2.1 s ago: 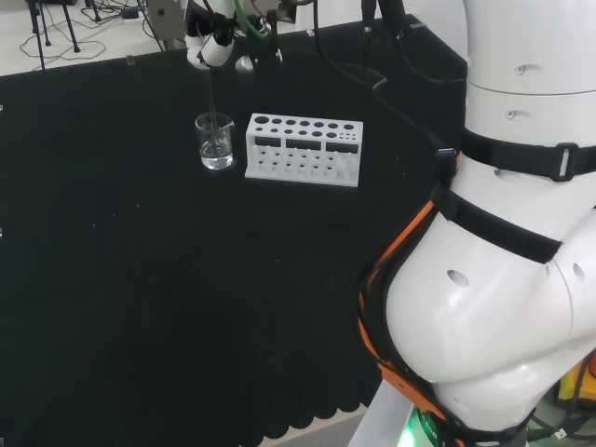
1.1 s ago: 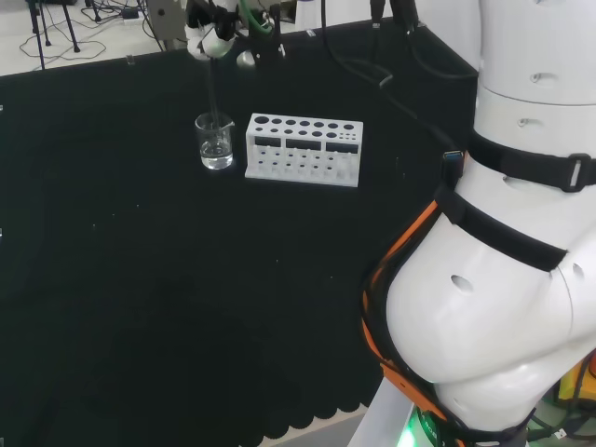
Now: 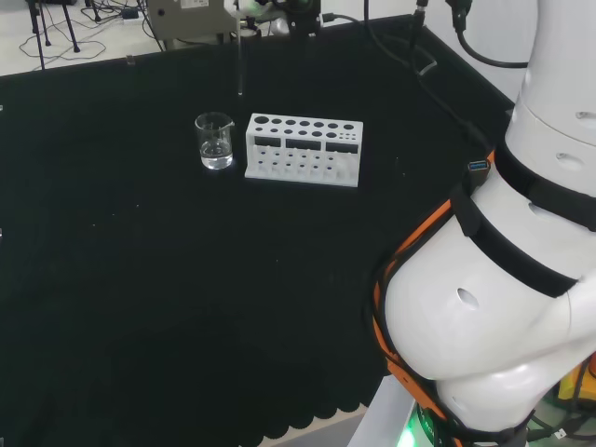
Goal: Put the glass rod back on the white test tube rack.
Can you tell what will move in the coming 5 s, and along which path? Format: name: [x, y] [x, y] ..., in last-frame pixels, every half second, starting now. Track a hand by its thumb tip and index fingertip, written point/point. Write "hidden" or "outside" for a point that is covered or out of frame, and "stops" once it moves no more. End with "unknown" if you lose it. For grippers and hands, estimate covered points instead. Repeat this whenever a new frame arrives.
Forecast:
glass rod: [239, 50] [254, 51] [255, 52] [258, 53] [263, 59] [269, 68] [272, 72] [270, 72] [256, 74] stops
white five-fingered robot hand: [234, 13]/[245, 11] [249, 14]/[260, 12] [250, 16]/[262, 14] [255, 16]/[266, 14] [259, 22]/[269, 20] [265, 31]/[275, 29] [267, 34]/[277, 32] [266, 35]/[277, 32] [253, 37]/[264, 34] stops

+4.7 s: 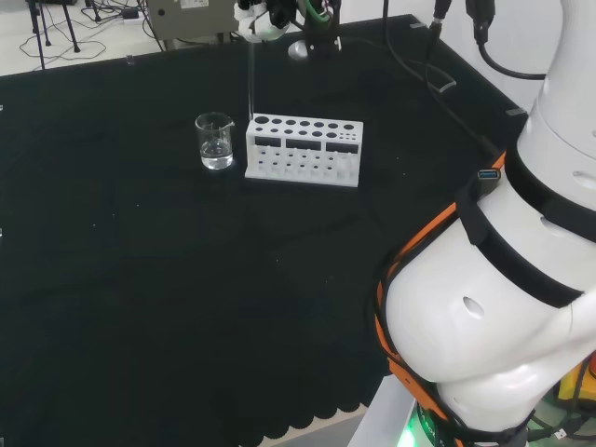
glass rod: [251, 74] [258, 75] [259, 77] [260, 79] [262, 81] [261, 90] [260, 99] [258, 107] [257, 111] [257, 113] [255, 107]
white five-fingered robot hand: [248, 37]/[259, 34] [254, 37]/[265, 34] [256, 39]/[267, 37] [257, 42]/[268, 39] [259, 44]/[269, 41] [257, 53]/[268, 51] [256, 63]/[266, 60] [254, 72]/[264, 69] [251, 79]/[262, 76] [250, 81]/[261, 78] [243, 69]/[252, 65]

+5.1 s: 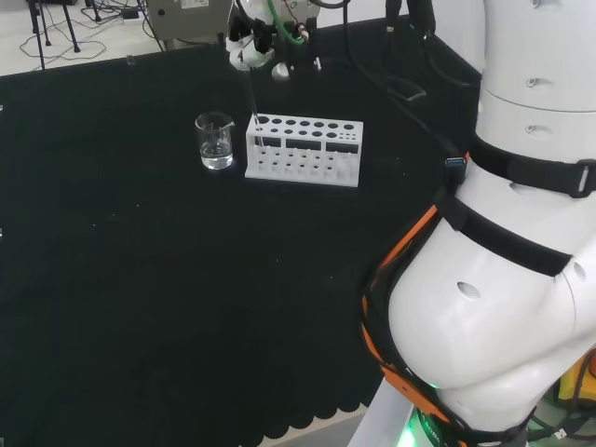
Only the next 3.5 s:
white five-fingered robot hand: [241, 66]/[250, 62] [246, 74]/[256, 71] [249, 75]/[259, 72] [250, 79]/[261, 75] [252, 82]/[263, 79] [253, 86]/[264, 82] [257, 87]/[268, 82] [264, 81]/[275, 76]

